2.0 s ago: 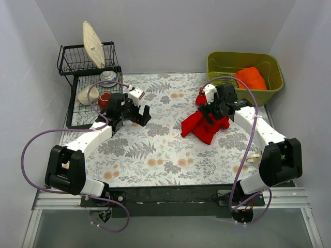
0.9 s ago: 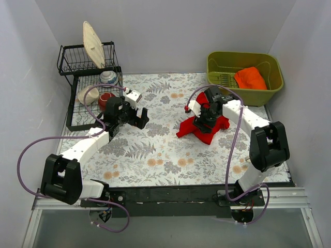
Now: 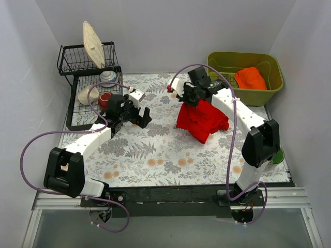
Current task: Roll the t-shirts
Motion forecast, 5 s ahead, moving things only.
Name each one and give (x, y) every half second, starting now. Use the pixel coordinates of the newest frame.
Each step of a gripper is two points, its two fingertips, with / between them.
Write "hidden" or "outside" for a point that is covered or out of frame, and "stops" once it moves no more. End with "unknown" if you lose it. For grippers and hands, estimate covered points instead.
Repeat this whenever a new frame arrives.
red t-shirt: (202, 119) (190, 122) (179, 125) (184, 128) (188, 130) (192, 132) (196, 135) (197, 136) (195, 136) (194, 136) (192, 137)
robot's left gripper: (138, 110)/(152, 119) (135, 118)/(149, 128) (128, 124)/(143, 134) (123, 124)/(138, 135) (127, 120)/(142, 132) (149, 131)/(157, 143) (179, 149)/(182, 154) (191, 149)/(194, 153) (191, 149)/(192, 149) (141, 69)/(142, 70) (124, 54)/(125, 55)
robot's right gripper: (185, 104)/(185, 104) (179, 108)/(183, 99) (207, 122)/(210, 116) (204, 108)/(204, 108) (199, 75)/(199, 75) (223, 117)/(223, 117) (224, 117)/(224, 117) (225, 117)/(225, 117) (225, 119)/(225, 119) (234, 90)/(234, 90) (240, 73)/(240, 73)

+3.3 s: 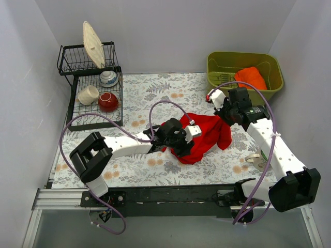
red t-shirt: (198, 136) (196, 136) (194, 136) (193, 136) (191, 137) (189, 137) (187, 137) (185, 137) (183, 138) (182, 138) (180, 138)
robot's left gripper: (188, 148)/(191, 153) (191, 153)/(192, 154) (180, 112)/(180, 113) (130, 58)/(131, 59) (119, 46)/(120, 47) (124, 47)/(126, 48) (128, 106)/(129, 107) (139, 107)/(140, 108) (136, 109)/(143, 113) stops
robot's right gripper: (225, 117)/(225, 117) (224, 119)/(224, 119) (229, 113)/(229, 113) (236, 80)/(236, 80) (246, 63)/(246, 63) (235, 67)/(235, 67) (228, 122)/(228, 122) (212, 122)/(216, 118) (217, 154)/(219, 150) (215, 155)/(217, 152) (215, 156)/(216, 153)

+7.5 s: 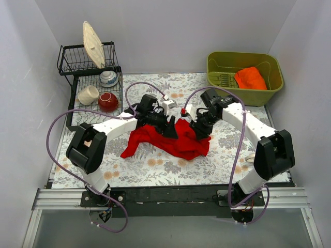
robot's left gripper: (173, 133)/(179, 138) (180, 139)/(182, 140) (175, 138)/(176, 138) (159, 139)/(161, 142) (146, 126)/(154, 133) (142, 125)/(150, 131) (141, 125)/(150, 131) (140, 124)/(149, 129) (138, 122)/(148, 128) stops
robot's right gripper: (197, 139)/(198, 135) (197, 139)/(197, 139) (200, 118)/(200, 118) (201, 119)/(205, 115) (195, 146)/(196, 142) (193, 150)/(194, 147) (193, 150)/(193, 147) (193, 148)/(193, 145) (191, 150)/(192, 147) (191, 151)/(192, 149) (190, 152)/(190, 151)

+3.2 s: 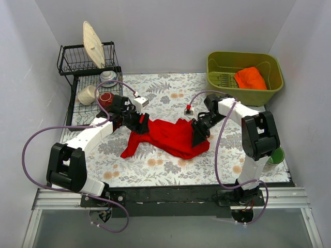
robot's left gripper: (140, 125)/(149, 130) (139, 123)/(149, 129) (137, 122)/(147, 128) (137, 122)/(147, 128) (135, 122)/(145, 128) (135, 122)/(145, 127) (136, 120)/(146, 126) (163, 123)/(169, 128) (176, 134)/(180, 135) (179, 140)/(182, 141) (181, 144)/(184, 144)
robot's right gripper: (192, 146)/(193, 144) (192, 150)/(193, 147) (191, 150)/(192, 148) (190, 152)/(191, 150) (190, 152)/(191, 151) (192, 150)/(192, 150) (198, 125)/(198, 125) (199, 123)/(199, 123) (204, 131)/(204, 131) stops

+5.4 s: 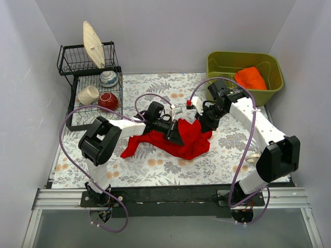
robot's left gripper: (184, 145)/(184, 145) (171, 126)/(171, 126) (167, 128)/(168, 128) (157, 126)/(159, 127) (152, 126)/(157, 128) (151, 125)/(157, 128) (150, 125)/(156, 128) (150, 125)/(156, 128) (150, 125)/(156, 128) (149, 125)/(156, 128) (139, 124)/(147, 128)
robot's right gripper: (202, 132)/(202, 132) (208, 135)/(209, 132) (201, 138)/(202, 134) (187, 138)/(188, 136) (183, 137)/(183, 136) (180, 140)/(181, 139) (181, 139)/(182, 138) (181, 139)/(183, 137) (177, 136)/(178, 136) (181, 131)/(181, 131) (193, 97)/(193, 97)

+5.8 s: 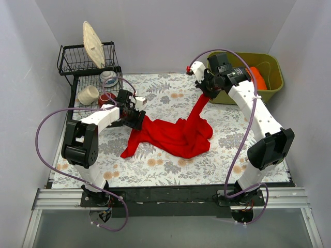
red t-shirt: (173, 133) (174, 133) (174, 131) (174, 103) (181, 94) (192, 109) (195, 126) (185, 146) (177, 163) stops
robot's left gripper: (134, 126)/(141, 130) (138, 127)/(142, 129) (140, 124)/(141, 125) (107, 80)/(108, 80) (96, 59)/(98, 60) (76, 68)/(79, 69) (101, 83)/(102, 84) (123, 118)/(127, 118) (124, 122)/(128, 122) (128, 126)/(133, 126) (125, 122)/(129, 122)
robot's right gripper: (206, 95)/(206, 95) (209, 95)/(209, 95) (211, 89)/(211, 89) (253, 53)/(253, 53) (284, 32)/(284, 32) outside (298, 43)/(298, 43) (232, 104)/(232, 104) (230, 107)/(230, 107) stops

